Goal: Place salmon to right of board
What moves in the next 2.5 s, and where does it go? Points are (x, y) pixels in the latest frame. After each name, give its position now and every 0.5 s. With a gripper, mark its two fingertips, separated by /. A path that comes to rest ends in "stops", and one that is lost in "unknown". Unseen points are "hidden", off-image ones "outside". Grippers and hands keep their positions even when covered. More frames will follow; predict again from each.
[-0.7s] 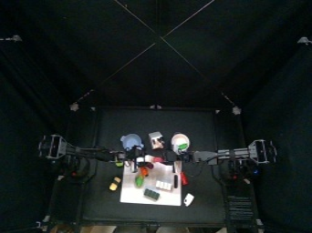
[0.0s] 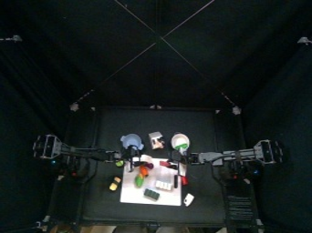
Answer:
red salmon piece: (165, 164) (172, 160) (178, 157) (183, 156) (185, 158) (186, 159)
small white carton: (146, 158) (143, 154) (140, 149) (138, 147) stops
left gripper: (144, 162)/(144, 155) (140, 157)/(141, 150) (137, 152)/(137, 145) (134, 150)/(134, 143) (132, 150)/(132, 144) (131, 150)/(132, 144)
right gripper: (167, 167)/(169, 161) (173, 163)/(175, 158) (179, 160)/(182, 155) (183, 159)/(186, 154) (184, 161)/(188, 156) (185, 162)/(188, 157)

